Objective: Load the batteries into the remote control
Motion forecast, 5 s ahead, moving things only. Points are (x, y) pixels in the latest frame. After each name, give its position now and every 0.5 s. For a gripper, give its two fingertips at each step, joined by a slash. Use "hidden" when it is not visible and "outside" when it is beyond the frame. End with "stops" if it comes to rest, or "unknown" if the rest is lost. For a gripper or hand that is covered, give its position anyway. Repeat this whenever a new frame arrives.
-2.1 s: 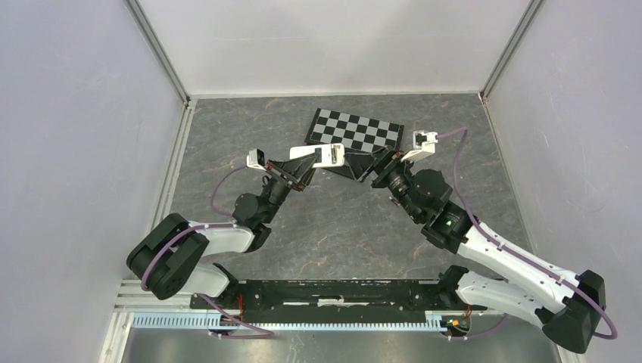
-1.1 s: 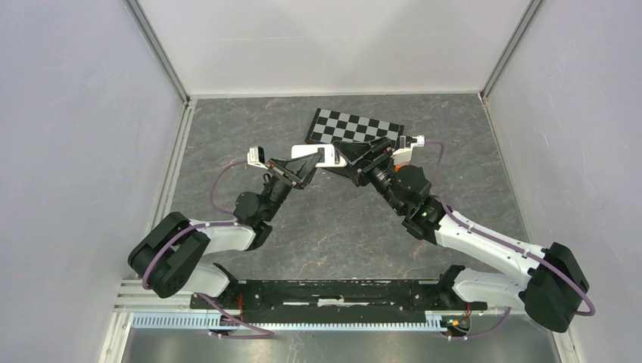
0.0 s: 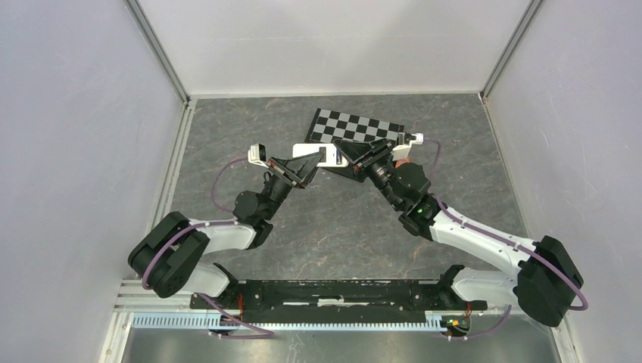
white remote control: (320, 155) (324, 148) (327, 149) (331, 152) (329, 150) (329, 152) (330, 153) (332, 157) (335, 167) stops
robot's left gripper: (323, 153)/(322, 152) (327, 146)/(326, 145) (330, 146)/(329, 145) (334, 148)/(332, 147) (330, 148)/(329, 147) (332, 150)/(331, 149) (332, 151)/(331, 150) (332, 154)/(331, 153) (338, 165)/(337, 165) stops
robot's right gripper: (335, 141)/(335, 146) (338, 135)/(338, 138) (342, 137)/(342, 140) (343, 146)/(345, 150) (344, 150)/(350, 159) (347, 147)/(351, 151) (347, 149)/(347, 150) (344, 153)/(351, 157) (352, 169)/(357, 168) (356, 175)/(361, 172) (357, 175)/(359, 174)

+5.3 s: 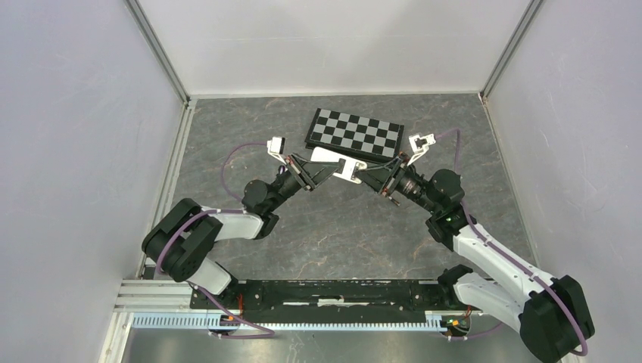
white remote control: (338, 165) (335, 172) (329, 179) (324, 183) (322, 183) (319, 183) (318, 183) (317, 181) (313, 180) stops
robot's left gripper: (342, 164)/(341, 164) (336, 166)/(336, 166) (328, 178)/(328, 177) (323, 180)/(323, 179) (320, 182)/(320, 181) (318, 183)/(319, 183) (319, 181)/(320, 181) (318, 181)/(319, 180) (313, 179)/(315, 179) stops
robot's right gripper: (355, 172)/(357, 171) (355, 181)/(367, 173) (383, 172)/(401, 171) (392, 197)/(408, 193) (395, 196)/(405, 195) (392, 193)/(396, 192) (389, 199)/(394, 197) (389, 198)/(404, 194) (390, 204)/(401, 207) (392, 200)/(400, 205) (390, 196)/(394, 197)

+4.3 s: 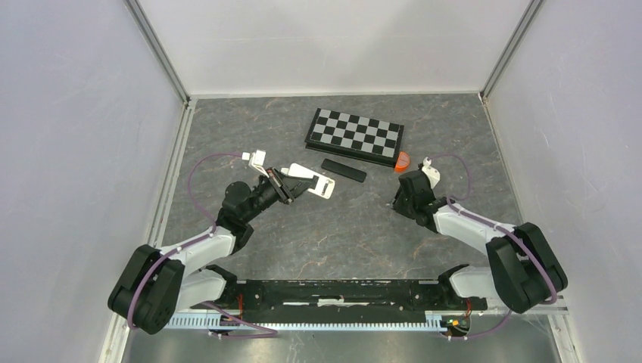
white remote control: (311, 180) (311, 182) (311, 183) (311, 183) (316, 187) (321, 187) (323, 184) (325, 183) (325, 183) (326, 184) (327, 187)
small dark battery: (391, 206) (389, 204) (386, 203) hidden (372, 209) (360, 199) (347, 192) stops
robot's left gripper: (312, 179)/(313, 179) (311, 180)/(313, 180) (312, 182)/(314, 182) (312, 182)/(313, 181) (315, 185)/(316, 184) (322, 186)/(323, 185) (324, 181)/(325, 180) (326, 181)/(327, 179) (326, 181)/(327, 179) (326, 181)/(327, 179) (329, 186)/(329, 184)
robot's right gripper: (393, 202)/(401, 206) (390, 197)/(397, 200) (383, 192)/(385, 192) (381, 196)/(388, 195) (380, 197)/(380, 197) (353, 189)/(353, 189) (346, 189)/(346, 189) (345, 189)/(345, 189) (344, 189)/(345, 191) (341, 187)/(344, 190) (345, 177)/(359, 183)

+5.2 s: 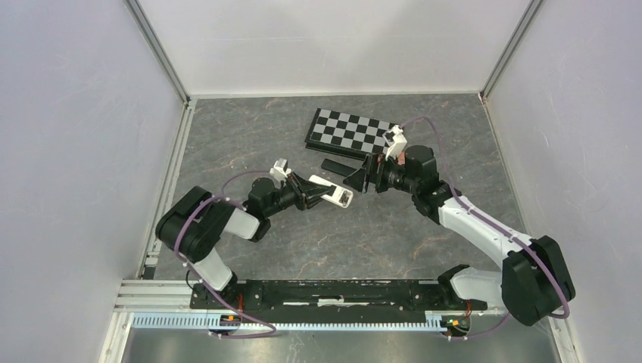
white remote control: (330, 192) (332, 200) (332, 202) (323, 204) (311, 201) (302, 200) (298, 199) (296, 199) (295, 199) (307, 203) (320, 205)
small dark battery: (345, 199) hidden (358, 242) (356, 243) (356, 243) hidden hidden hidden hidden hidden hidden
robot's left gripper: (331, 191)/(332, 189) (334, 202)/(335, 199) (334, 203)/(335, 200) (324, 206)/(326, 203) (310, 201)/(312, 199) (300, 201)/(303, 199) (296, 200)/(299, 198) (295, 199)/(298, 197) (294, 199)/(297, 197) (307, 203)/(309, 201) (320, 204)/(322, 203)
robot's right gripper: (344, 181)/(362, 177) (344, 207)/(354, 195) (341, 217)/(348, 207) (350, 212)/(365, 203) (354, 240)/(365, 228) (356, 248)/(358, 231) (358, 253)/(357, 239) (353, 242)/(353, 237) (352, 230)/(352, 230) (355, 223)/(355, 223) (347, 218)/(347, 218)

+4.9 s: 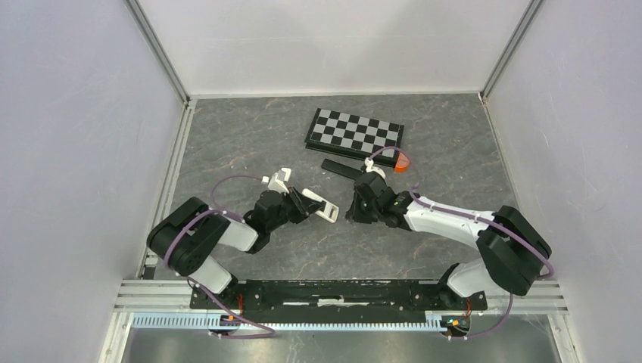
white remote control: (320, 206) (321, 205) (322, 205) (322, 205) (322, 205) (323, 205) (328, 210) (341, 215) stops
small dark battery: hidden (340, 219) (336, 214) (335, 214) (335, 214) (337, 213) (342, 219) (350, 227) hidden hidden hidden
robot's left gripper: (319, 204)/(322, 203) (321, 204)/(323, 202) (322, 204)/(324, 202) (322, 204)/(324, 202) (322, 204)/(324, 202) (322, 204)/(324, 202) (328, 210)/(330, 208) (340, 217)/(342, 214) stops
robot's right gripper: (348, 216)/(348, 216) (342, 216)/(342, 216) (339, 211)/(339, 211) (338, 212)/(338, 212) (338, 212)/(339, 213) (333, 210)/(344, 216) (343, 196)/(363, 197) (347, 212)/(364, 200) (344, 234)/(355, 221) (343, 234)/(350, 225) (343, 233)/(348, 229)

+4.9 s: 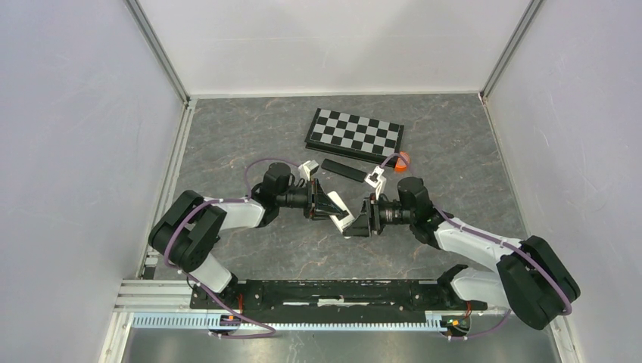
white remote control: (342, 214) (342, 214) (342, 215) (342, 215) (320, 198) (269, 181) (247, 174) (245, 174) (247, 175) (249, 177) (251, 179)
small dark battery: hidden hidden hidden hidden (331, 211) (282, 189) (261, 182) (259, 182) (260, 183) (263, 185) (265, 188)
robot's left gripper: (342, 216)/(343, 213) (342, 216)/(343, 214) (342, 216)/(343, 214) (342, 215)/(343, 214) (322, 198)/(324, 196) (269, 178)/(272, 177) (243, 173)/(247, 170) (245, 176)/(249, 174) (246, 176)/(250, 174) (247, 177)/(252, 175) (250, 181)/(254, 179)
robot's right gripper: (343, 233)/(348, 229) (342, 235)/(347, 227) (343, 233)/(346, 229) (344, 231)/(346, 229) (348, 214)/(354, 209) (310, 187)/(324, 171) (283, 179)/(295, 159) (280, 182)/(287, 167) (283, 179)/(285, 172) (308, 198)/(310, 188) (316, 208)/(329, 188)

